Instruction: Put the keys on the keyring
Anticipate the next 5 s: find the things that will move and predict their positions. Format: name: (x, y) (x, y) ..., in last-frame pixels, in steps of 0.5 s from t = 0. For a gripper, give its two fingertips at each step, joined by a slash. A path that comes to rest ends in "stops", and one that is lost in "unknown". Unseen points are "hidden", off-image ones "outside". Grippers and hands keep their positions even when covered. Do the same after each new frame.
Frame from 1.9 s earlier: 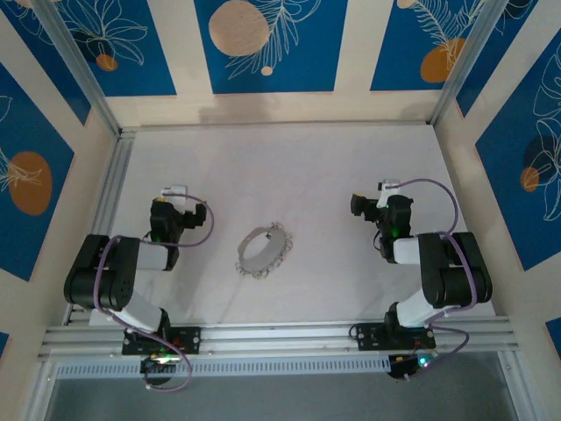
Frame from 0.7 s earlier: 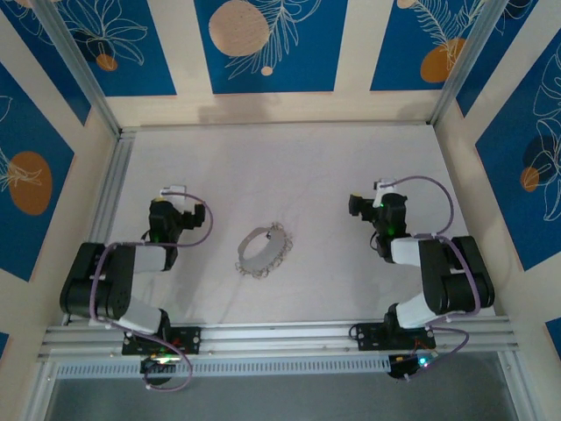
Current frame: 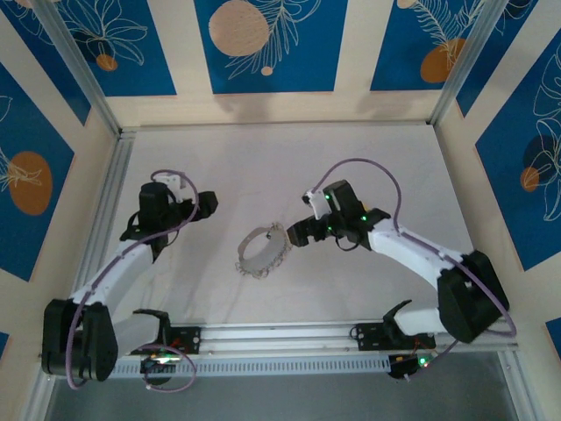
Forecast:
metal ring plate with keyrings: (264, 250) (264, 250) (264, 250) (264, 250) (264, 250) (263, 249) (262, 248) (262, 250) (268, 260) (273, 271) (277, 280)
robot's left gripper: (187, 200)/(213, 196) (204, 208)/(226, 204) (205, 209)/(228, 206) (205, 209)/(227, 206) (204, 209)/(227, 206) (204, 209)/(227, 206) (203, 208)/(225, 207) (216, 205)/(231, 208) (247, 219)/(252, 227) (259, 232)/(262, 245) (273, 241)/(273, 247)
robot's right gripper: (290, 233)/(313, 221) (278, 221)/(286, 216) (278, 220)/(281, 218) (276, 224)/(280, 222) (277, 226)/(279, 224) (277, 224)/(277, 224) (274, 226)/(275, 226) (271, 220)/(271, 220) (274, 218)/(274, 218) (275, 231)/(275, 230) (277, 241)/(277, 241)

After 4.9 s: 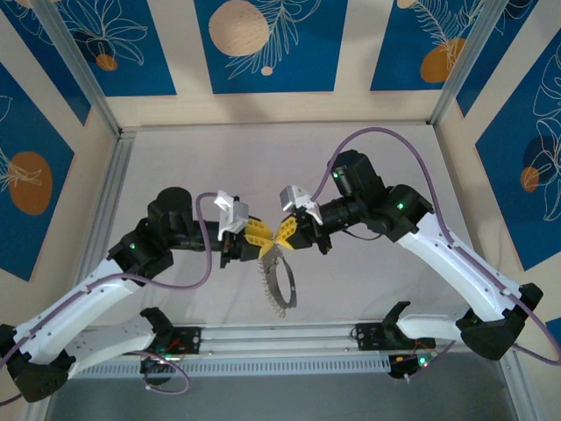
metal ring plate with keyrings: (278, 280) (276, 283) (275, 248) (275, 255) (280, 278) (283, 271) (283, 269) (282, 266) (282, 263) (281, 261) (275, 266)
robot's left gripper: (273, 235)/(273, 244) (274, 245)/(275, 251) (276, 248)/(276, 254) (275, 254)/(275, 254) (275, 259)/(275, 259) (277, 256)/(277, 256) (278, 255)/(278, 255) (279, 255)/(279, 255) (279, 251)/(279, 251) (277, 246)/(277, 246) (271, 243)/(274, 255)
robot's right gripper: (277, 240)/(277, 240) (278, 244)/(278, 244) (276, 242)/(276, 242) (274, 248)/(274, 247) (287, 258)/(285, 243) (283, 258)/(281, 247) (280, 255)/(279, 253) (280, 256)/(279, 253) (277, 253)/(276, 248) (275, 245)/(275, 245) (276, 254)/(276, 254)

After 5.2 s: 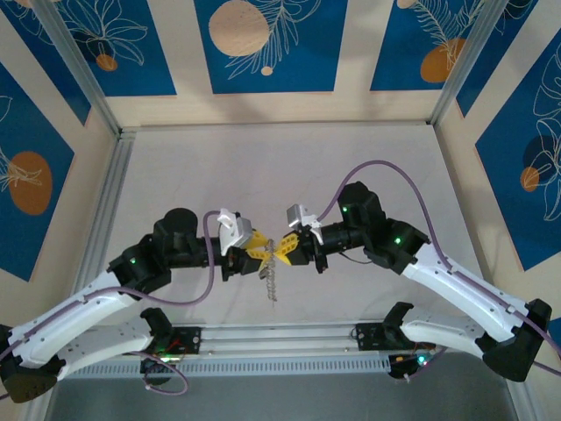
metal ring plate with keyrings: (271, 269) (273, 271) (280, 263) (283, 261) (279, 260) (280, 254) (273, 259) (276, 273) (271, 257) (268, 260) (264, 258)
robot's left gripper: (268, 243)/(270, 255) (261, 242)/(265, 258) (261, 240)/(265, 257) (269, 243)/(273, 257) (272, 241)/(275, 247) (270, 241)/(270, 241) (269, 242)/(269, 242) (270, 248)/(270, 248) (270, 241)/(270, 242) (265, 240)/(265, 240) (262, 239)/(262, 239)
robot's right gripper: (276, 254)/(276, 254) (276, 255)/(276, 255) (276, 249)/(276, 249) (276, 240)/(276, 240) (274, 238)/(274, 238) (276, 240)/(276, 239) (276, 251)/(278, 237) (291, 253)/(291, 240) (301, 223)/(311, 208) (346, 191)/(364, 191) (351, 201)/(363, 199)

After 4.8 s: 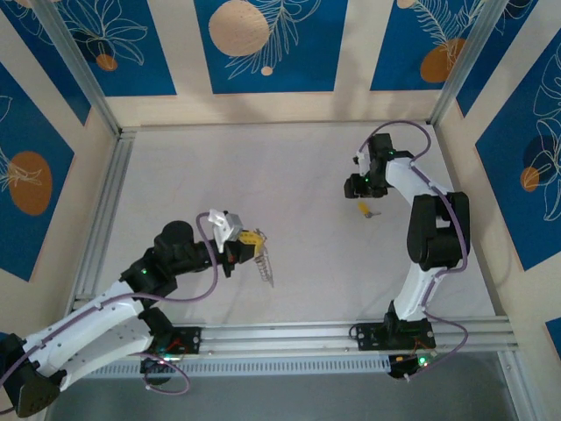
key with yellow tag: (367, 210) (367, 210) (367, 210) (367, 210) (367, 210) (367, 210) (368, 211) (369, 212) (370, 213) (360, 213) (304, 236)
robot's right gripper: (349, 194)/(362, 194) (354, 208)/(364, 206) (357, 211)/(366, 210) (360, 214)/(369, 212) (363, 213)/(370, 212) (359, 214)/(368, 212) (361, 214)/(368, 213) (362, 216)/(371, 213) (369, 216)/(370, 215) (359, 207)/(359, 207) (301, 228)/(301, 228)

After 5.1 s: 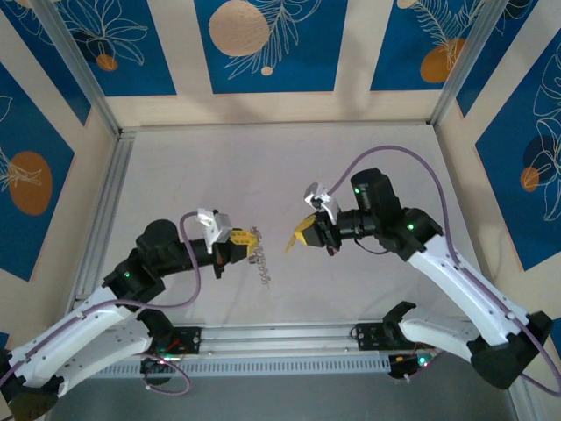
metal ring plate with keyrings: (259, 257) (264, 263) (267, 267) (266, 264) (265, 263) (265, 264) (263, 265) (261, 265) (266, 268) (266, 268) (259, 260)
key with yellow tag: (290, 242) (279, 255) (272, 257) (269, 254) (269, 253) (269, 254) (270, 255) (270, 255) (275, 253) (273, 251) (270, 251)
robot's left gripper: (256, 239)/(256, 239) (261, 247)/(261, 247) (264, 249)/(264, 249) (264, 248)/(264, 248) (264, 248)/(264, 248) (263, 248)/(263, 249) stops
robot's right gripper: (296, 232)/(296, 232) (282, 250)/(282, 250) (270, 249)/(270, 249) (268, 245)/(269, 245) (269, 242)/(269, 242) (269, 242)/(269, 242) (268, 244)/(269, 240) (275, 254)/(277, 244) (271, 272)/(272, 258) (267, 266)/(269, 255) (274, 267)/(276, 256)

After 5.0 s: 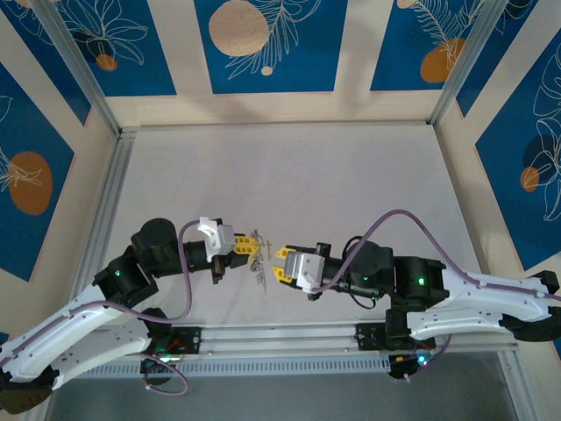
metal ring plate with keyrings: (259, 260) (261, 262) (263, 265) (263, 267) (258, 263) (261, 261) (266, 267) (264, 275) (264, 280) (255, 279) (257, 275)
key with yellow tag: (270, 251) (270, 251) (269, 252) (266, 251) (262, 252) (264, 255) (267, 261) (264, 269) (263, 273) (264, 273) (267, 267)
robot's left gripper: (259, 247)/(259, 247) (259, 248)/(259, 248) (259, 248)/(259, 249) (258, 248)/(258, 249) (257, 247)/(257, 247) (256, 245)/(256, 245) (256, 251)/(256, 251) (257, 258)/(257, 259) (258, 261)/(258, 261) (258, 260)/(258, 260) (259, 256)/(259, 257)
robot's right gripper: (274, 267)/(276, 256) (274, 254)/(275, 245) (270, 254)/(272, 242) (267, 248)/(267, 248) (261, 248)/(261, 246) (257, 264)/(258, 257) (276, 256)/(279, 242) (267, 271)/(266, 257) (263, 265)/(263, 256) (262, 263)/(261, 255) (262, 259)/(262, 259)

